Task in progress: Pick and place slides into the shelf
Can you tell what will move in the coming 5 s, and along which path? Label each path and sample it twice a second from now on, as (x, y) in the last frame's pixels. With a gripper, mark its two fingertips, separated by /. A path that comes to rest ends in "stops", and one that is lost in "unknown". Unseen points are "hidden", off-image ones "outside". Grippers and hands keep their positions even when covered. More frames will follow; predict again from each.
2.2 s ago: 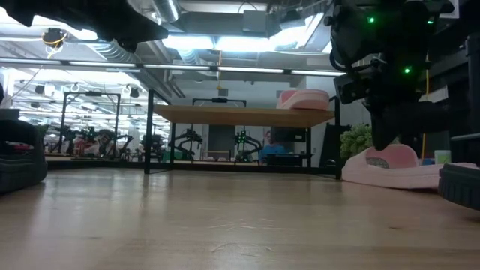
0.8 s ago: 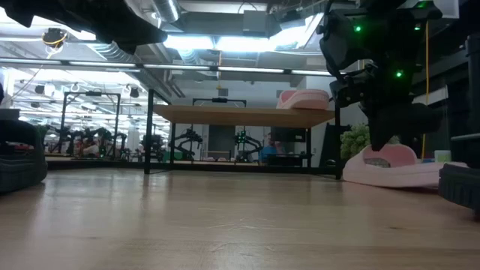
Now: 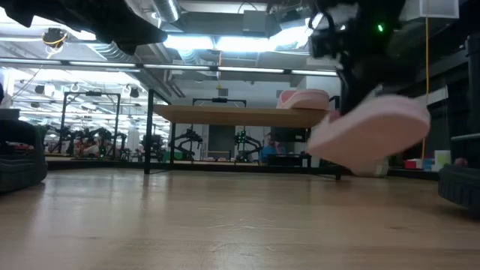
pink slide sandal: (369, 131) (323, 69) (281, 43) (260, 50) (264, 86) (265, 93) stops
robot's right gripper: (340, 114)/(340, 114) (299, 58)/(298, 58) (268, 26)/(268, 26) (256, 36)/(256, 36) (256, 77)/(256, 77) (256, 80)/(256, 80) (258, 77)/(258, 77) (253, 66)/(253, 66) (254, 75)/(254, 75) (258, 81)/(258, 81) (256, 82)/(256, 82)

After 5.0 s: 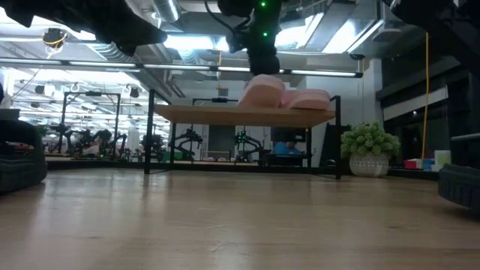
robot's right gripper: (256, 82)/(256, 82) (255, 82)/(255, 82) (257, 84)/(257, 84) (256, 95)/(256, 95) (256, 96)/(255, 95) (256, 98)/(255, 94) (253, 83)/(252, 77) (267, 73)/(267, 73) (267, 75)/(267, 75) (268, 78)/(268, 78) (263, 83)/(263, 83)

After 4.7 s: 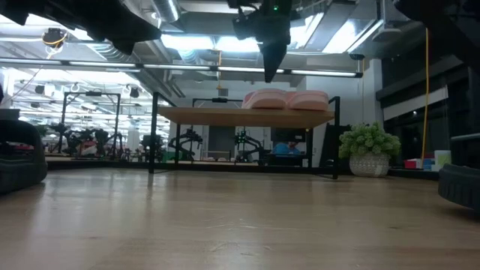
robot's right gripper: (267, 82)/(267, 82) (263, 83)/(263, 83) (262, 83)/(262, 83) (260, 87)/(260, 87) (255, 89)/(255, 89) (266, 77)/(266, 77) (277, 95)/(277, 95) (266, 85)/(266, 85) (263, 39)/(263, 39) (256, 50)/(256, 50) (269, 57)/(269, 57)

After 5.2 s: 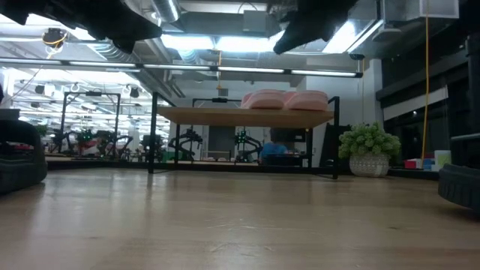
robot's right gripper: (277, 49)/(277, 49) (302, 78)/(302, 78) (307, 94)/(307, 94) (307, 93)/(307, 93) (302, 90)/(302, 90) (287, 65)/(287, 66) (330, 29)/(330, 30) outside outside outside outside

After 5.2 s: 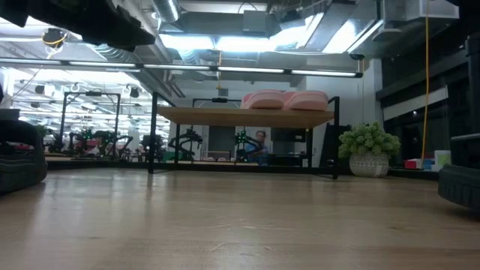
black slide sandal: (465, 184) (465, 184) (466, 180) (468, 176) (471, 182) (473, 184) (473, 184) (473, 184) (473, 178) (467, 177) (456, 182)

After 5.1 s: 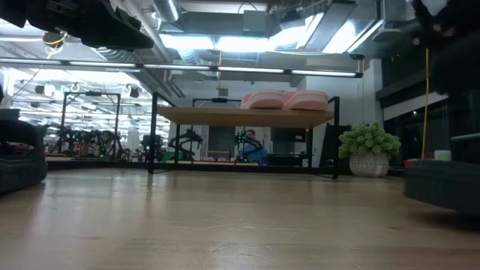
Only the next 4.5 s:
black slide sandal: (454, 183) (373, 131) (293, 57) (266, 32) (233, 25) (222, 43) (232, 57) (240, 48) (243, 54) (235, 45)
robot's left gripper: (151, 45)/(151, 45) (153, 40)/(153, 40) (153, 39)/(153, 39) (154, 36)/(154, 36) (155, 33)/(155, 33) (154, 37)/(154, 37) (152, 41)/(152, 41) (153, 39)/(153, 39) (159, 43)/(159, 43) (160, 41)/(160, 41)
robot's right gripper: outside (401, 118)/(402, 117) (310, 53)/(310, 53) (268, 14)/(269, 14) (235, 5)/(235, 5) (230, 20)/(230, 20) (232, 41)/(233, 41) (243, 28)/(243, 27) (248, 44)/(248, 43) (241, 33)/(241, 32)

